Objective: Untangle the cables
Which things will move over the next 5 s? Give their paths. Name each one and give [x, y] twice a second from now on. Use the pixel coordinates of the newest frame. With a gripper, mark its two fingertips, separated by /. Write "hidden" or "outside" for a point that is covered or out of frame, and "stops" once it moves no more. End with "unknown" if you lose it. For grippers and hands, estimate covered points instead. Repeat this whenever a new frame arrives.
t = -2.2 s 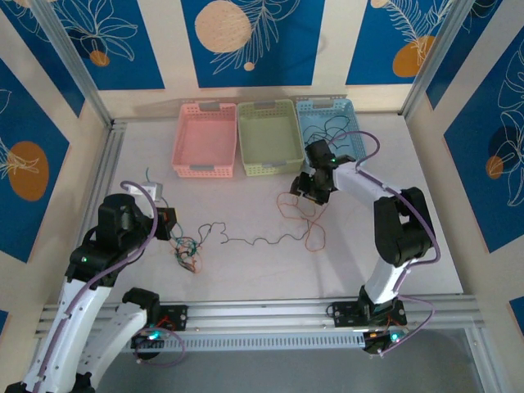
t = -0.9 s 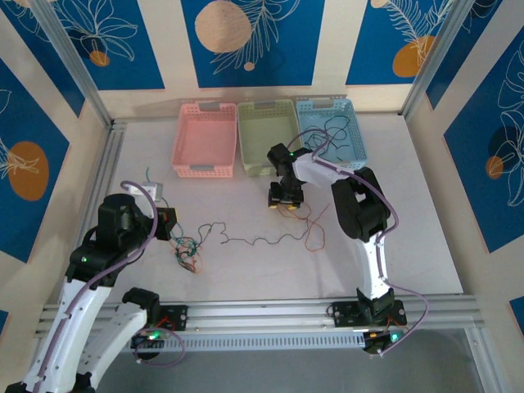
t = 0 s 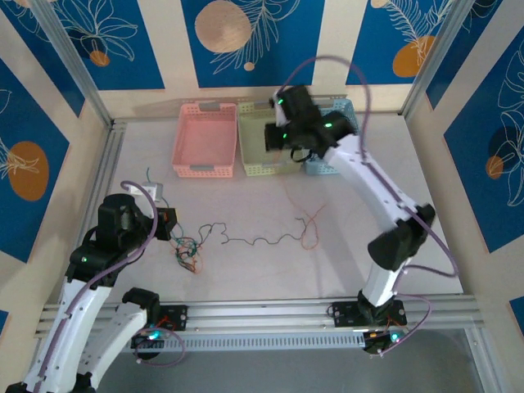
orange cable: [300, 202] [291, 175] [281, 143] [271, 111] [266, 131] [261, 151] [262, 156] stops
black cable: [240, 239] [236, 233] [231, 226] [227, 219] stops
robot's right gripper: [269, 139]/[270, 139] [274, 54]/[275, 54] [291, 2]/[292, 2] outside outside [278, 80]/[279, 80] [267, 124]/[281, 127] [253, 151]/[267, 149] [251, 158]/[264, 155] [251, 157]/[261, 155] [253, 149]/[253, 149]

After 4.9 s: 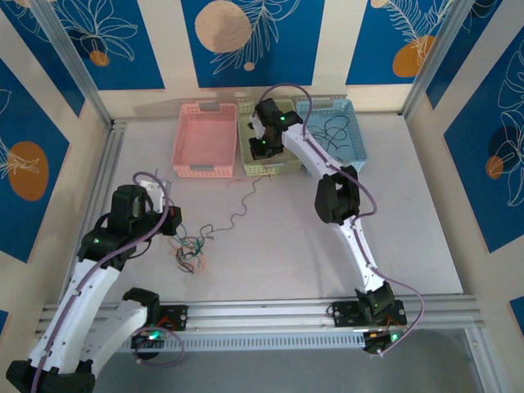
orange cable: [262, 159] [267, 144] [274, 92] [278, 107] [274, 129] [269, 144] stops
black cable: [224, 223] [222, 212] [221, 232] [216, 242] [215, 242] [215, 242] [215, 242] [215, 241] [234, 238] [274, 233] [263, 231]
black cable: [193, 243] [194, 243] [194, 244] [194, 245] [194, 245] [194, 245] [194, 245] [194, 245] [194, 240] [193, 230] [191, 236]
robot's left gripper: [179, 211]/[180, 211] [179, 211]/[180, 211] [180, 211]/[181, 211] [180, 211]/[181, 211] [180, 211]/[181, 211] [180, 211]/[180, 211] [179, 211]/[179, 211] [178, 211]/[179, 211] [178, 211]/[178, 211] [167, 208]/[168, 208] [172, 210]/[173, 210]
robot's right gripper: [255, 157]/[255, 157] [255, 109]/[255, 109] [291, 34]/[291, 34] [284, 50]/[284, 50] [274, 118]/[275, 119] [260, 147]/[274, 147] [248, 227]/[261, 226] [246, 236]/[254, 235] [279, 203]/[279, 203] [366, 216]/[366, 216] [336, 203]/[348, 211]

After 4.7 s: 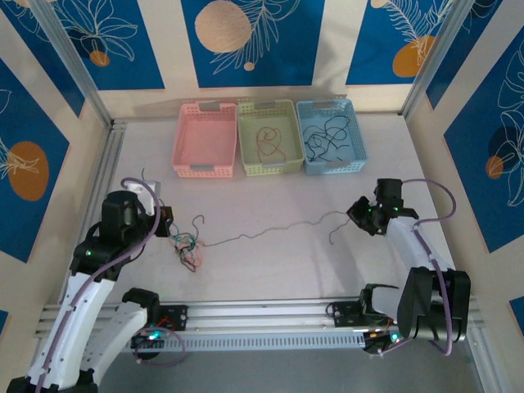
black cable: [269, 232] [257, 231] [257, 232] [257, 232] [259, 231] [299, 211] [317, 207] [319, 210] [319, 211] [320, 208] [329, 158]
black cable: [187, 255] [187, 255] [187, 255] [187, 255] [188, 255] [197, 254] stops
robot's right gripper: [352, 214]/[352, 215] [307, 202]/[321, 205] [234, 258]/[238, 241] [209, 254]/[208, 241] [212, 251]/[212, 251] [294, 178]/[295, 178] [323, 196]/[323, 196] [324, 213]/[338, 217] [323, 213]/[337, 217] [332, 209]/[332, 209] [353, 126]/[353, 126]

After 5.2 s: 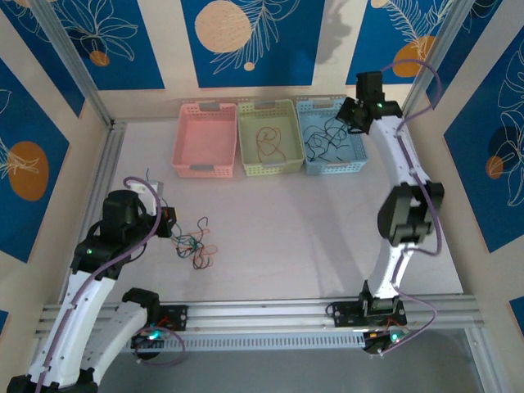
black cable: [334, 133] [330, 140] stops
orange cable: [197, 247] [197, 248] [198, 249] [198, 248] [204, 244] [242, 231] [256, 232] [243, 246] [238, 251] [238, 251] [253, 245]
black cable: [199, 254] [199, 254] [199, 254] [199, 254] [201, 253] [195, 239] [192, 232] [193, 236] stops
green cable: [177, 223] [178, 224] [181, 224] [182, 224] [181, 223] [170, 220] [164, 220] [164, 223] stops
black cable: [192, 237] [194, 238] [197, 239] [198, 239] [198, 236] [192, 227] [186, 227] [185, 232] stops
robot's left gripper: [173, 210]/[174, 210] [174, 210]/[175, 210] [180, 210]/[181, 210] [180, 210]/[181, 210] [180, 210]/[181, 210] [162, 208]/[163, 208] [146, 210]/[147, 210] [156, 210]/[156, 210] [162, 210]/[163, 210] stops
robot's right gripper: [349, 116]/[349, 116] [321, 142]/[333, 146] [252, 243]/[261, 236] [208, 262]/[214, 251] [213, 259]/[213, 259] [318, 202]/[318, 202] [378, 223]/[378, 223] [349, 208]/[359, 216] [260, 228]/[272, 225] [193, 253]/[202, 246] [192, 253]/[193, 252]

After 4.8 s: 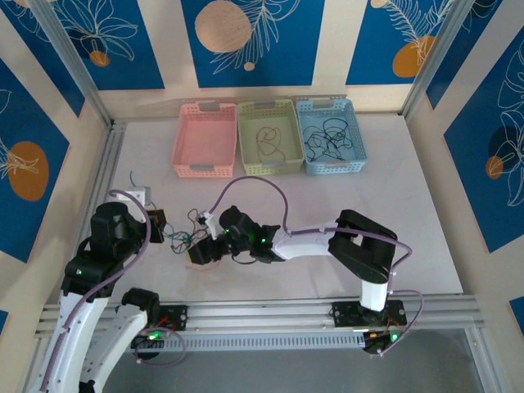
orange cable: [238, 251] [274, 237] [310, 223] [300, 231] [288, 241] [284, 245] [278, 248] [272, 242] [276, 167] [275, 133] [269, 141]
robot's right gripper: [187, 254]/[195, 249] [212, 247]/[213, 247] [327, 201]/[327, 201] [308, 227]/[311, 228] [297, 234]/[312, 235] [284, 235]/[302, 238] [273, 239]/[290, 238] [271, 237]/[272, 237] [275, 153]/[275, 153] [269, 93]/[269, 93] [258, 126]/[270, 129]

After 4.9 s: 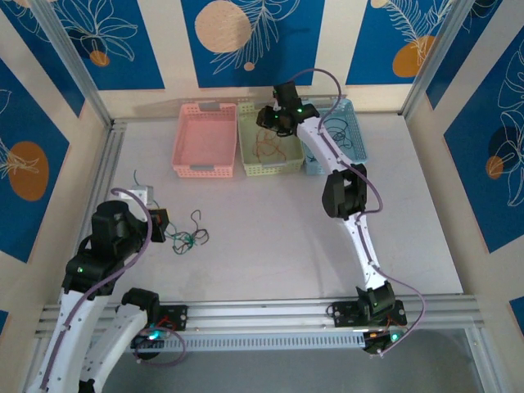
black cable: [194, 237] [193, 237] [188, 237] [185, 237] [217, 213] [268, 171] [323, 128] [321, 143] stops
green cable: [169, 223] [161, 223] [148, 223] [144, 223] [145, 223] [147, 223] [152, 223] [160, 223] [171, 223] [198, 219] [212, 212]
black cable: [187, 233] [181, 231] [171, 229] [167, 228] [168, 229] [169, 229] [172, 230] [180, 231] [189, 233] [217, 231] [231, 227]
robot's left gripper: [165, 210]/[166, 210] [165, 210]/[166, 210] [146, 209]/[146, 209] [139, 210]/[140, 210] [140, 210]/[141, 210] [142, 210]/[143, 210] [145, 210]/[146, 210] [155, 209]/[156, 209] [164, 209]/[164, 209] [188, 207]/[189, 207] [210, 190]/[210, 190]
robot's right gripper: [260, 120]/[269, 123] [253, 155]/[266, 155] [207, 230]/[218, 224] [191, 239]/[199, 230] [200, 236]/[200, 236] [255, 176]/[256, 176] [328, 123]/[328, 123] [312, 143]/[323, 146] [336, 175]/[345, 179] [321, 193]/[328, 196] [264, 234]/[271, 229]

